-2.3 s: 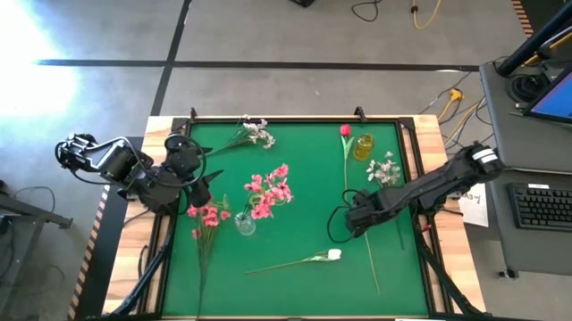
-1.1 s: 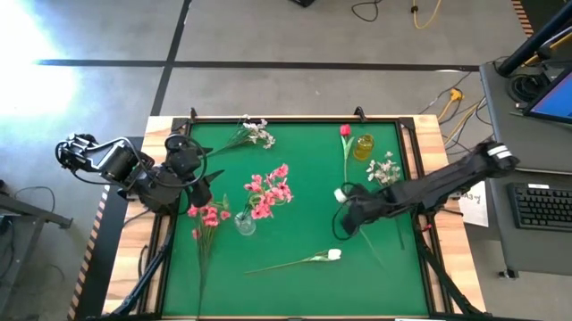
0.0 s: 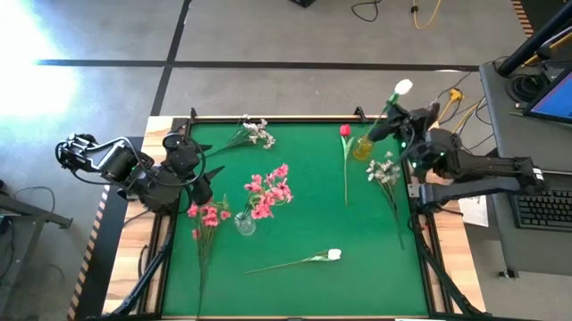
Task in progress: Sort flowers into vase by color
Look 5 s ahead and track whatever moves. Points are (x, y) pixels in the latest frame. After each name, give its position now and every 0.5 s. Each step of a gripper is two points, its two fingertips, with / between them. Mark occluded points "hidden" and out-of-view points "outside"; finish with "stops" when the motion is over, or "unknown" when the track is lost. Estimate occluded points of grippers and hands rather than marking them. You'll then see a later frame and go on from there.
white tulip: (384, 111) (390, 104) (390, 103) (382, 104) (379, 111) (372, 117) (362, 118) stops
robot's right gripper: (387, 101)/(388, 101) (395, 92)/(396, 92) (393, 89)/(394, 89) (383, 92)/(384, 92) (378, 99)/(383, 98) (375, 106)/(387, 104) (370, 112)/(387, 108) (361, 123)/(377, 119) (354, 145)/(367, 141) (361, 180)/(375, 176) (384, 201)/(400, 196)

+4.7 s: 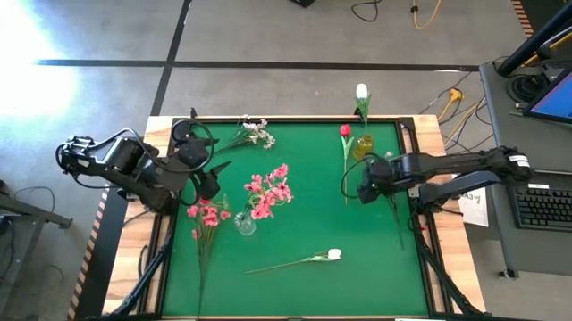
white blossom bunch: (387, 189) (387, 189) (387, 189) (387, 189) (387, 189) (382, 188) (375, 185) (362, 167) (357, 131) (376, 108) (383, 103)
robot's right gripper: (370, 195)/(385, 190) (383, 200)/(399, 195) (379, 193)/(393, 188) (382, 196)/(398, 190) (381, 197)/(397, 191) (373, 193)/(381, 190) (376, 192)/(376, 192) (356, 178)/(357, 177) (352, 126)/(353, 125) (374, 109)/(375, 109) (393, 98)/(394, 98)

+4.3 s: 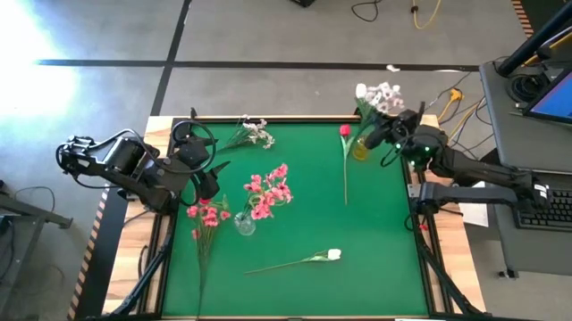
white blossom bunch: (374, 110) (380, 105) (387, 100) (393, 95) (391, 97) (387, 105) (384, 113) (383, 114) (381, 107) stops
robot's left gripper: (219, 142)/(229, 161) (219, 142)/(229, 161) (219, 141)/(229, 161) (219, 141)/(229, 161) (219, 141)/(229, 161) (219, 141)/(229, 161) (219, 141)/(229, 161) (219, 141)/(229, 161) (219, 141)/(229, 161) (219, 142)/(229, 161) (212, 160)/(222, 177)
robot's right gripper: (370, 111)/(371, 111) (385, 101)/(386, 101) (393, 98)/(394, 98) (387, 97)/(388, 97) (383, 100)/(386, 99) (378, 105)/(389, 103) (374, 112)/(391, 108) (373, 125)/(392, 121) (369, 131)/(387, 128) (364, 147)/(380, 144) (360, 161)/(376, 156)

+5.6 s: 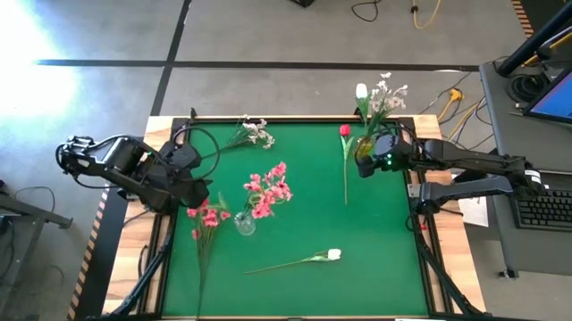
robot's left gripper: (200, 166)/(211, 181) (195, 164)/(204, 178) (175, 208)/(175, 222) (172, 230)/(182, 242) (173, 249)/(188, 256) (186, 257)/(201, 263) (193, 249)/(207, 255) stops

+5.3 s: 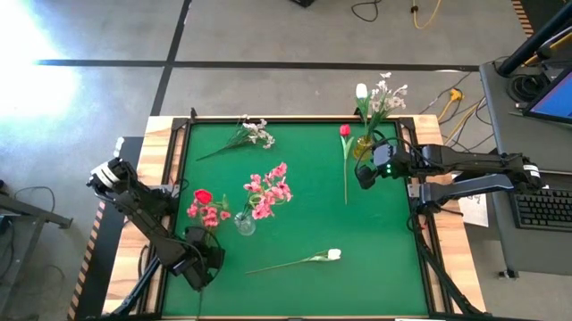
pink blossom bunch: (206, 243) (206, 243) (205, 242) (205, 239) (197, 222) (197, 198) (196, 174) (196, 150) (180, 109) (183, 97) (191, 92)
robot's left gripper: (194, 249)/(211, 254) (196, 249)/(210, 252) (203, 250)/(204, 250) (200, 246)/(200, 246) (195, 231)/(195, 231) (198, 210)/(198, 210) (201, 192)/(201, 192) (201, 169)/(201, 169) (186, 130)/(186, 130) (190, 125)/(190, 125) (203, 122)/(203, 122)

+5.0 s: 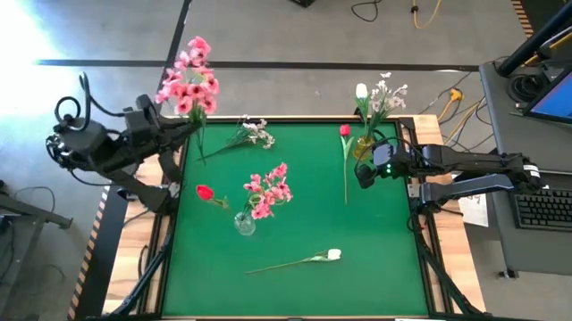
pink blossom bunch: (191, 92) (201, 103) (211, 117) (216, 132) (221, 142) (225, 147) (227, 153) (229, 161) (230, 168) (230, 174) (231, 178)
red rose: (216, 201) (216, 201) (216, 201) (216, 201) (216, 201) (217, 201) (218, 203) (218, 206) (219, 209) stops
robot's left gripper: (203, 122)/(203, 122) (215, 123)/(215, 123) (225, 144)/(225, 144) (227, 155)/(227, 155) (230, 162)/(230, 162) (231, 167)/(231, 167) (236, 172)/(236, 172) (237, 178)/(237, 178) (237, 181)/(237, 181) (237, 188)/(237, 188) (237, 191)/(237, 191)

